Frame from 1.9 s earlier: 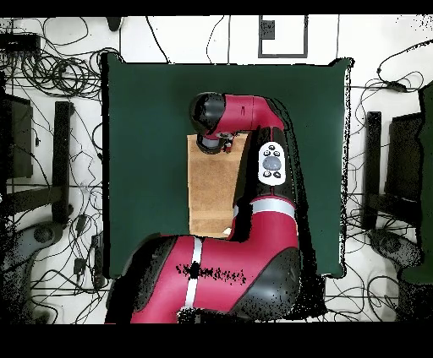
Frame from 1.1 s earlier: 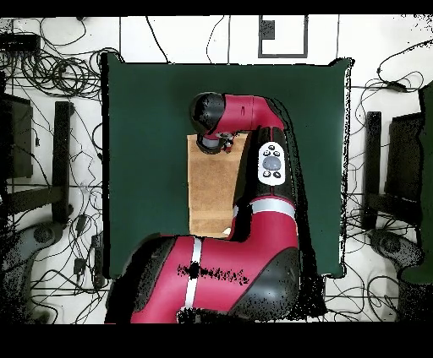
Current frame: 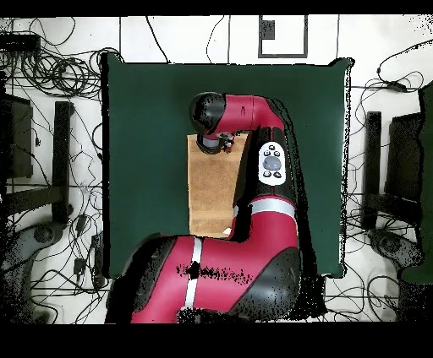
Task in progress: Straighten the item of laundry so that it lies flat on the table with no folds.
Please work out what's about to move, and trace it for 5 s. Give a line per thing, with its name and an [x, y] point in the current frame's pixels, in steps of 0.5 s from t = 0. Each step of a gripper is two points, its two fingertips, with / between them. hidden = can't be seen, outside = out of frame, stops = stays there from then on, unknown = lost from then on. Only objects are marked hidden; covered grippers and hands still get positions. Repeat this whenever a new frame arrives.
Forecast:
tan towel: [237, 185] [237, 184] [237, 184] [236, 182] [235, 180] [235, 180] [235, 180] [235, 179] stops
gripper: [214, 149]/[226, 151] [214, 148]/[226, 151] [214, 148]/[226, 151] [215, 145]/[227, 148] [216, 143]/[228, 146] [216, 143]/[228, 145] [216, 143]/[228, 145] [216, 141]/[228, 143] [218, 138]/[230, 141] [219, 136]/[231, 139] [218, 125]/[231, 129]

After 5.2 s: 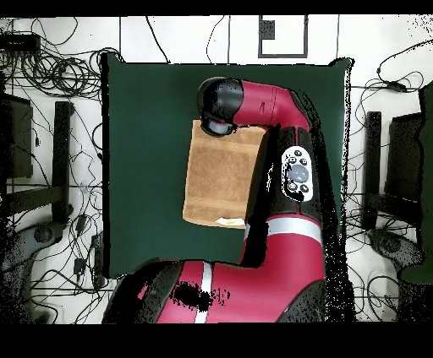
gripper: [219, 118]/[232, 122] [220, 108]/[234, 113] [241, 109]/[255, 115] [258, 113]/[273, 120] [261, 113]/[276, 121] [258, 122]/[273, 129] [259, 134]/[274, 141] [265, 144]/[280, 151] [266, 150]/[281, 156] [265, 151]/[280, 158] [267, 154]/[282, 160]

